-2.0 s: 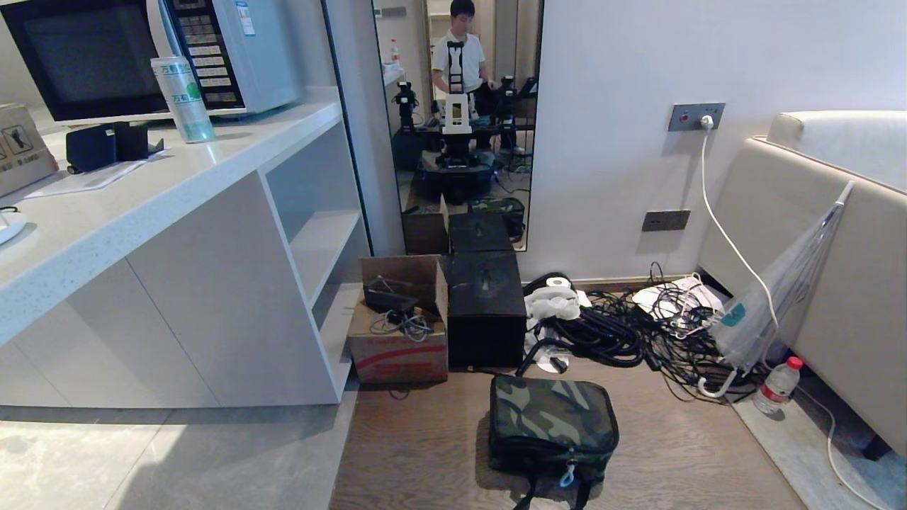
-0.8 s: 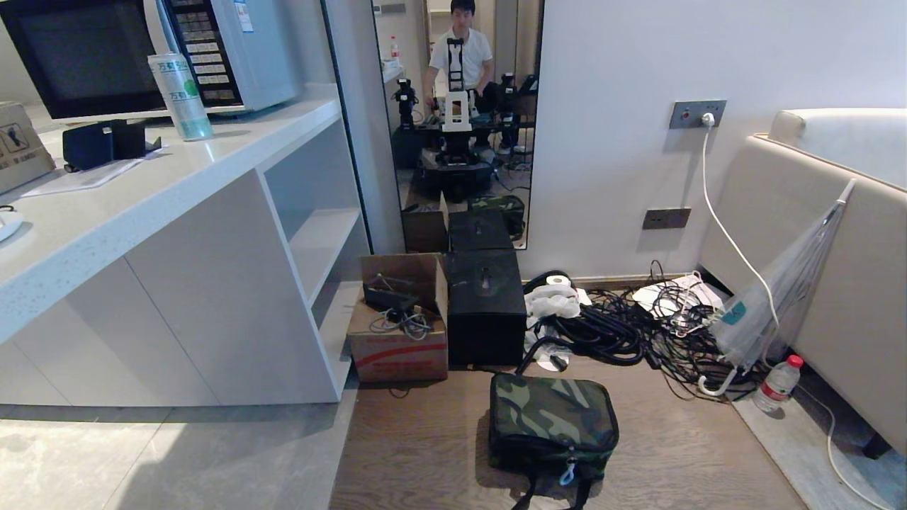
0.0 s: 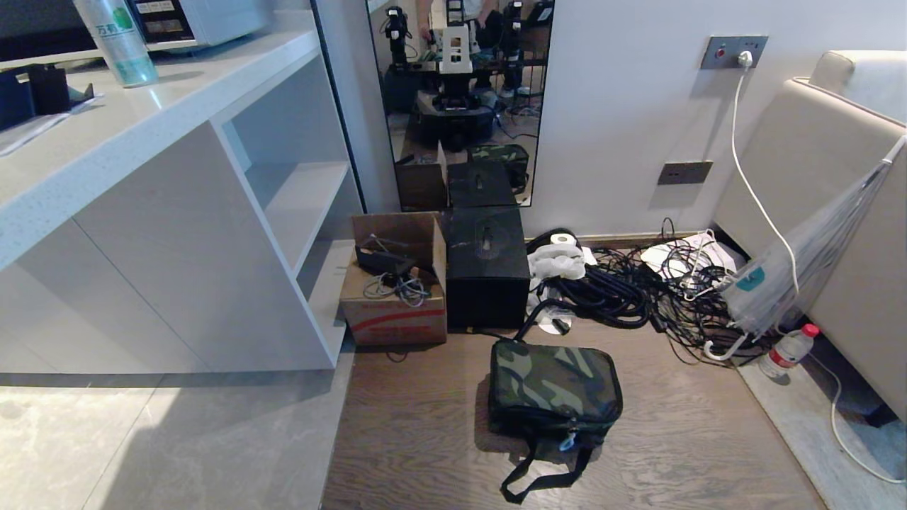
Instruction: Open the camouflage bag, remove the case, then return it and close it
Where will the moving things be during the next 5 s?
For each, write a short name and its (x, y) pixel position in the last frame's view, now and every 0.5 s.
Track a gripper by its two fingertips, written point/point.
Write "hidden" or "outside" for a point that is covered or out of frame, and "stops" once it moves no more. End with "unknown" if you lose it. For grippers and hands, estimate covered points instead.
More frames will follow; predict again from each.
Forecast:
camouflage bag: (554, 395) (557, 373) (560, 352) (563, 332) (568, 312) (576, 290) (585, 273) (594, 256) stops
robot's right gripper: outside outside outside outside outside outside outside outside outside outside (836, 495)/(838, 495)

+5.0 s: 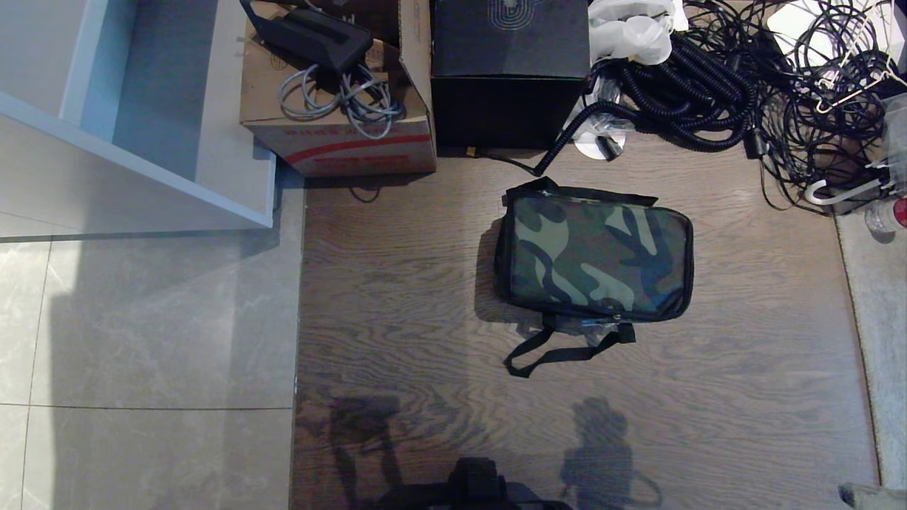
robot's right gripper: (836, 495)/(838, 495) (752, 418)/(753, 418) (669, 369)/(670, 368) (624, 348)/(636, 344) (601, 350)/(635, 341) (587, 336)/(629, 331) (593, 333)/(621, 331) (612, 329)/(613, 329) (641, 351)/(642, 351) (686, 349)/(687, 348) (729, 336)/(730, 336)

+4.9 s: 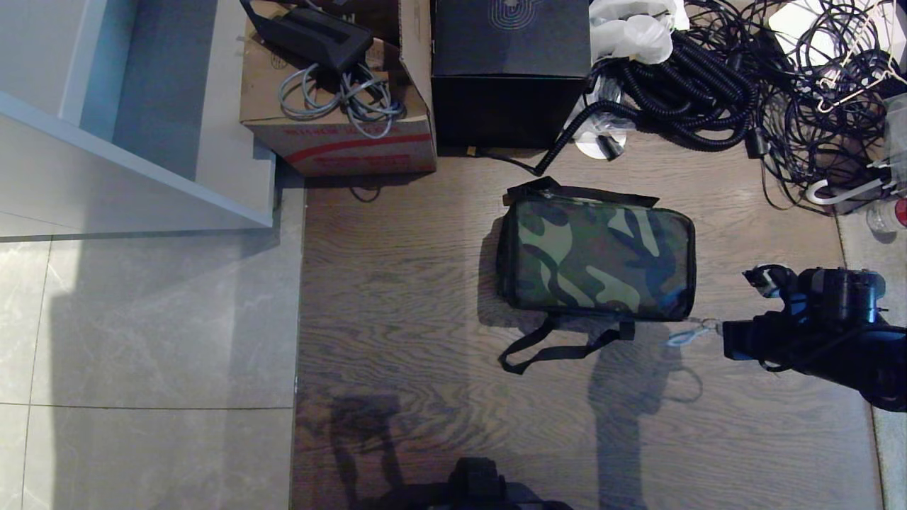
robot's right gripper: (725, 338)/(726, 338) (738, 297)/(739, 297) (726, 319)/(728, 319) (690, 356)/(717, 346) (673, 352)/(706, 328) (663, 345)/(699, 316) (669, 334)/(685, 321) (687, 320)/(688, 319) (699, 288)/(700, 287) (702, 250)/(702, 250) (700, 224)/(701, 223)

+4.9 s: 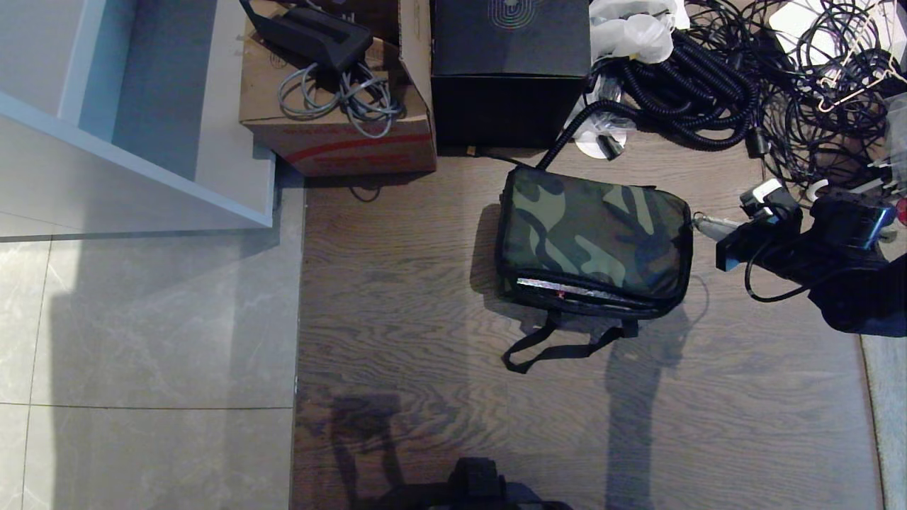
camouflage bag: (594, 245) (594, 245) (592, 247) (591, 248) (591, 248) (591, 248) (592, 250) (599, 266) (607, 283) (609, 303) (609, 313)
robot's right gripper: (700, 225)/(701, 225) (699, 212)/(700, 212) (687, 231)/(709, 217) (711, 279)/(749, 260) (695, 316)/(737, 317) (679, 309)/(720, 321) (675, 311)/(700, 321) (673, 310)/(675, 311) (680, 377)/(682, 377) (680, 407)/(693, 412) (673, 387)/(710, 403)

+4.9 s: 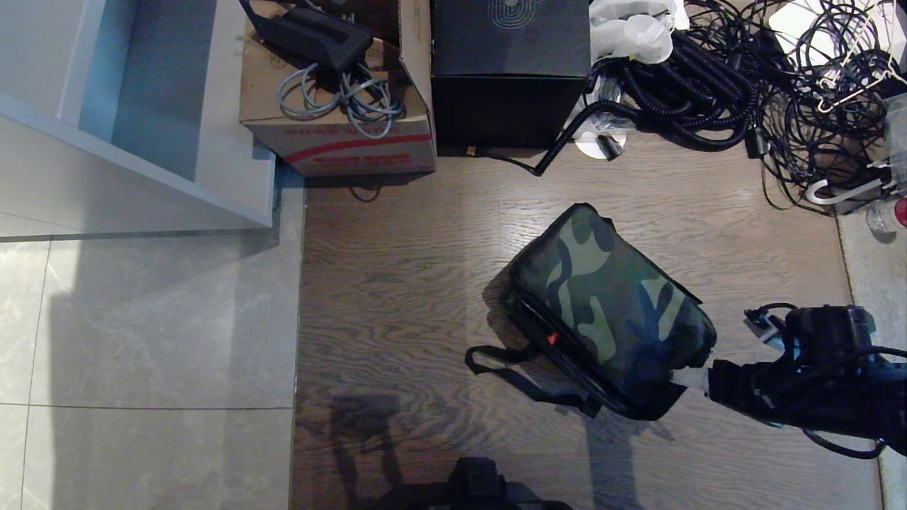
camouflage bag: (609, 313) (609, 313) (609, 313) (608, 309) (609, 307) (620, 295) (635, 281) (627, 289) (612, 302) stops
robot's right gripper: (673, 391)/(709, 405) (658, 372)/(700, 402) (640, 356)/(680, 391) (652, 355)/(665, 368) (675, 349)/(676, 349) (734, 289)/(734, 290) (789, 239)/(795, 244) (809, 241)/(841, 265) (845, 295)/(853, 301) (854, 392)/(856, 392) (866, 501)/(868, 500)

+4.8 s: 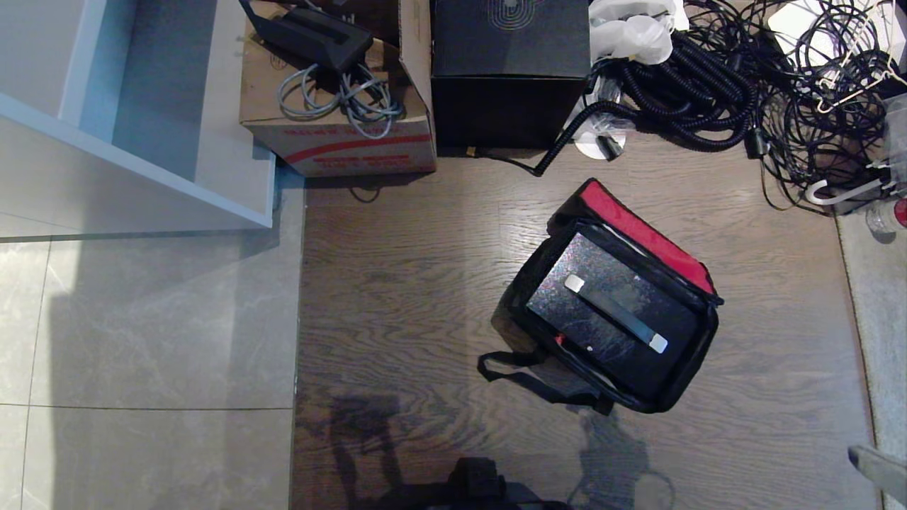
robot's right gripper: (849, 457)/(851, 457) outside outside stops

